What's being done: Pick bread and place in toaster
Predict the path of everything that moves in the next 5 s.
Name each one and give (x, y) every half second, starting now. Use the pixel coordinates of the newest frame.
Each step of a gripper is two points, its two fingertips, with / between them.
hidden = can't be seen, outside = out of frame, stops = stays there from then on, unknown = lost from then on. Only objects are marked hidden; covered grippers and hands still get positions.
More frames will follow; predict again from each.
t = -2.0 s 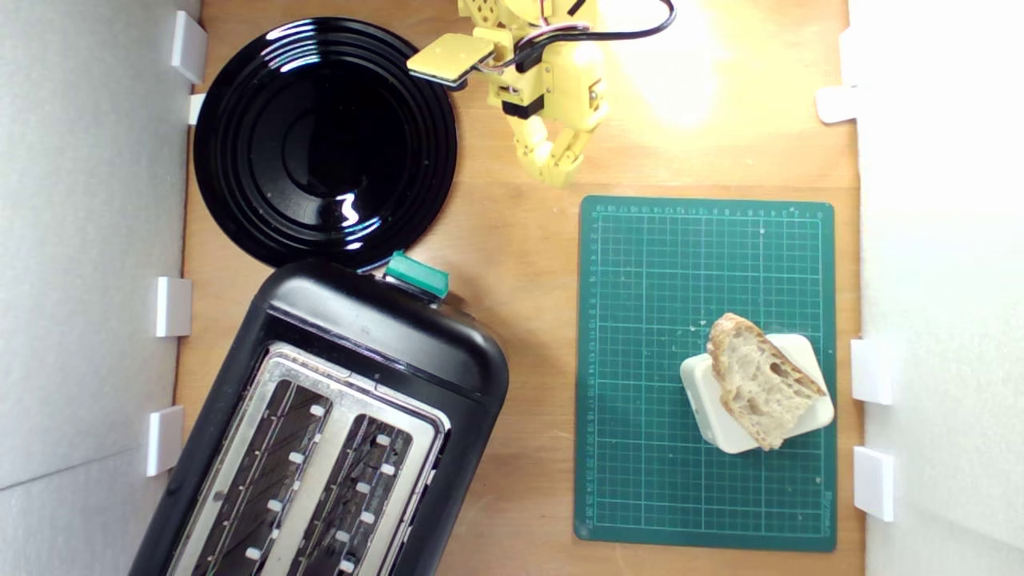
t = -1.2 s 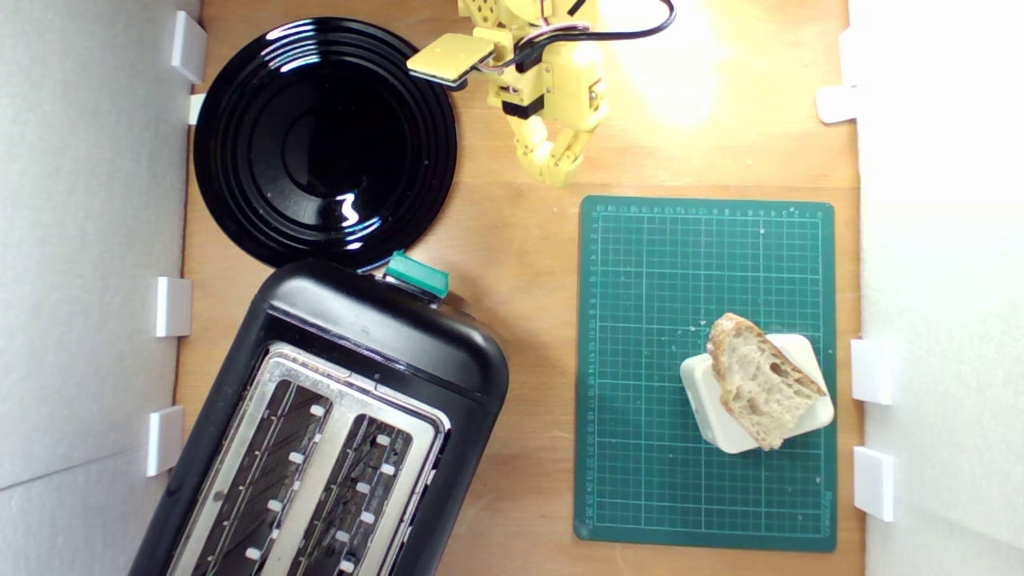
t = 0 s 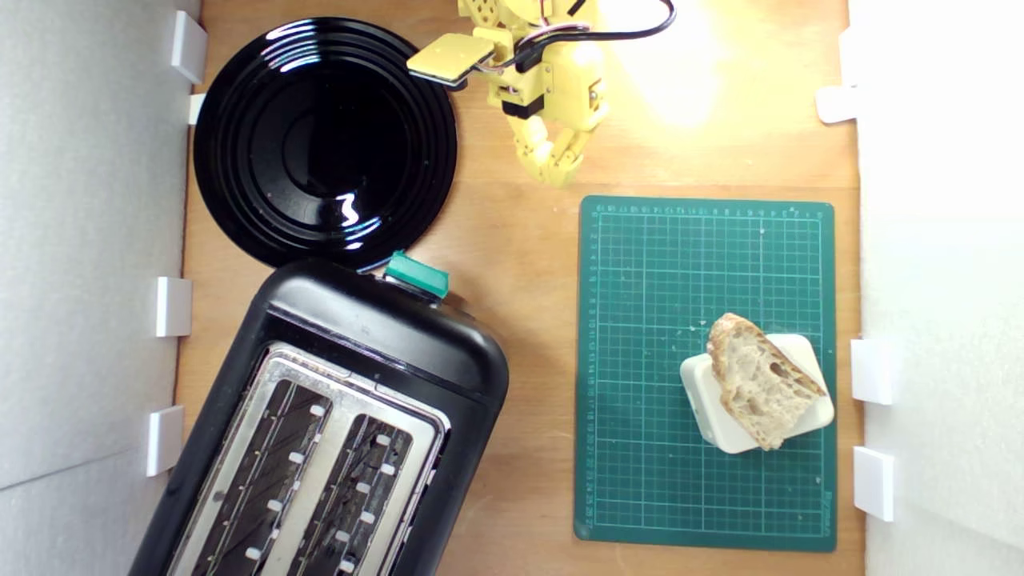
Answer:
yellow robot gripper: (546, 176)/(555, 181) (546, 176)/(555, 181) (546, 176)/(555, 181) (544, 175)/(554, 180) (543, 178)/(552, 183) (549, 216)/(562, 221) (562, 246)/(574, 253) (597, 248)/(610, 253) (616, 264)/(629, 269) (654, 274)/(668, 279) (676, 284)/(700, 290)

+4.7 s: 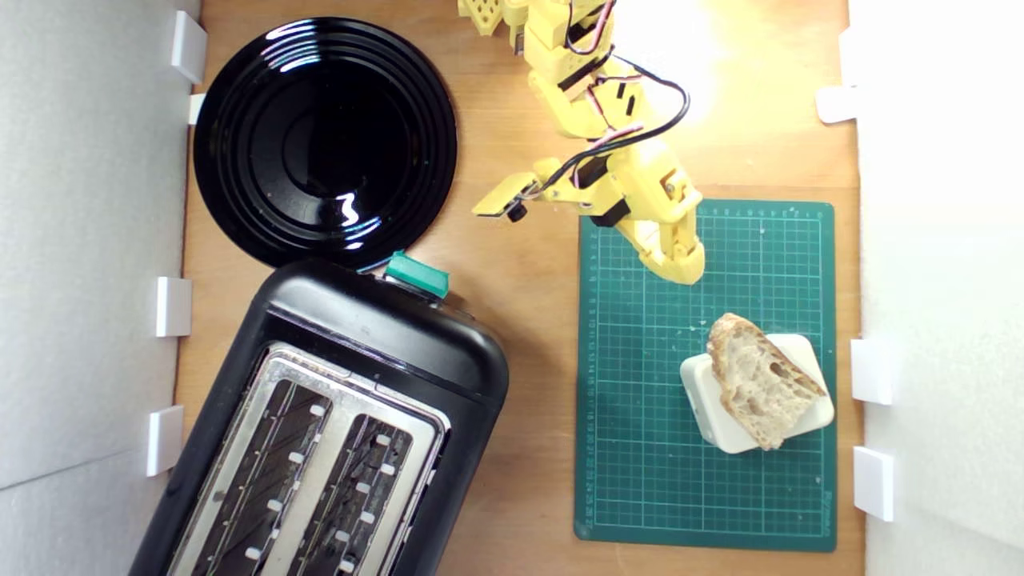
slice of bread: (763, 381) (763, 381) (763, 381) (763, 381) (763, 381) (763, 381) (764, 382) (768, 388) (778, 406) (804, 442) (797, 475)
yellow robot gripper: (674, 277)/(690, 282) (677, 289)/(706, 296) (681, 302)/(723, 311) (690, 312)/(735, 320) (701, 321)/(747, 329) (711, 331)/(758, 337) (714, 338)/(762, 345) (717, 342)/(758, 349) (728, 351)/(767, 362) (740, 368)/(790, 374) (723, 380)/(787, 384)

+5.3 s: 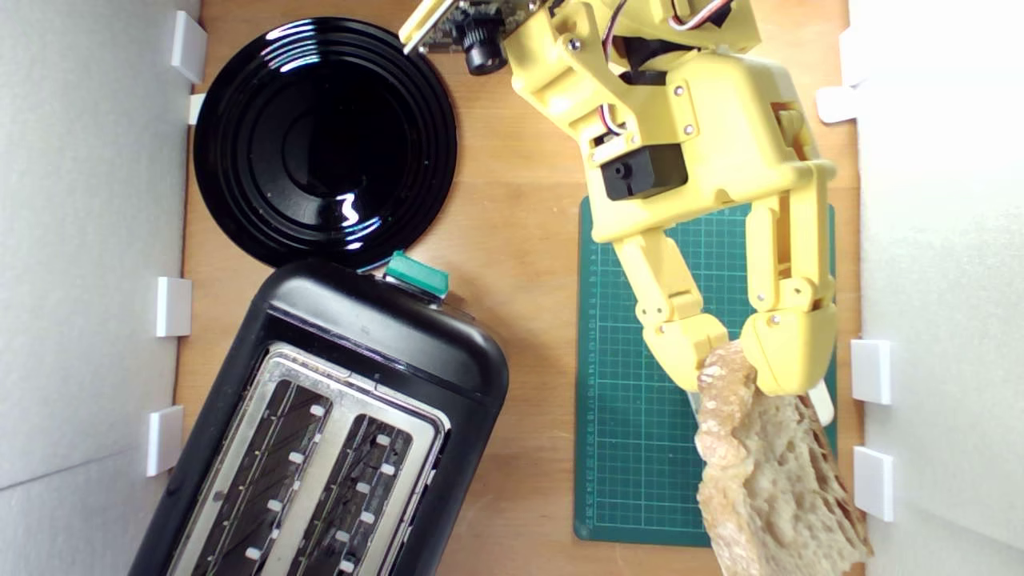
slice of bread: (776, 491) (663, 446) (533, 394) (400, 346) (321, 339) (281, 361) (271, 397) (272, 406) (269, 425) (265, 455) (264, 480)
yellow robot gripper: (702, 384)/(774, 390) (607, 343)/(681, 351) (495, 297)/(569, 309) (378, 254)/(450, 276) (310, 245)/(378, 275) (270, 268)/(336, 301) (256, 322)/(316, 352) (256, 337)/(314, 366) (255, 359)/(310, 388) (251, 392)/(305, 421) (250, 419)/(302, 446)

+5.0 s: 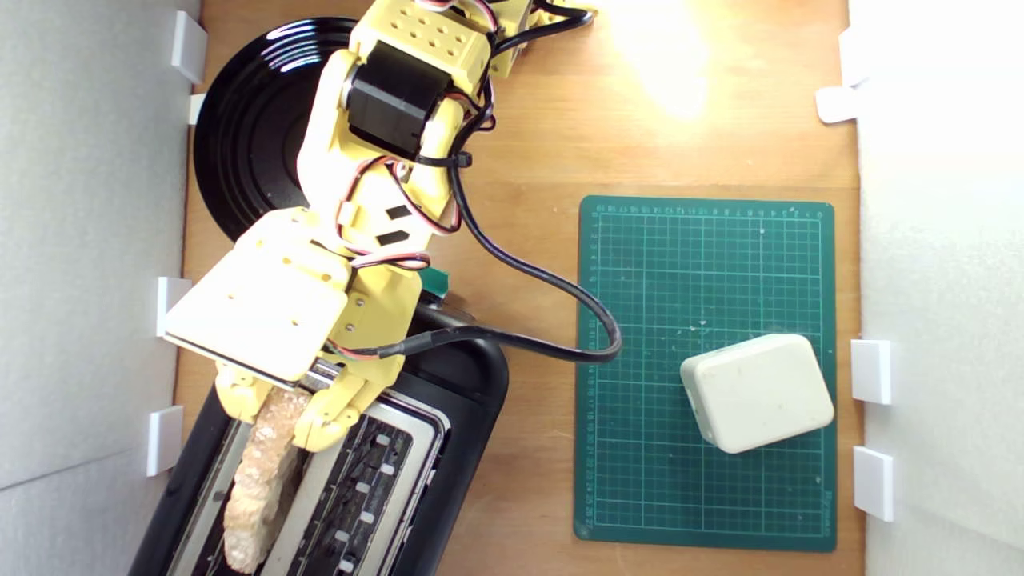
slice of bread: (264, 480) (270, 475) (270, 502) stops
yellow robot gripper: (250, 419)/(302, 446) (224, 414)/(301, 454) (224, 395)/(323, 440) (282, 386)/(404, 447) (423, 375)/(508, 447) (549, 330)/(622, 397) (547, 253)/(597, 282) (538, 210)/(552, 216) (534, 181)/(547, 186) stops

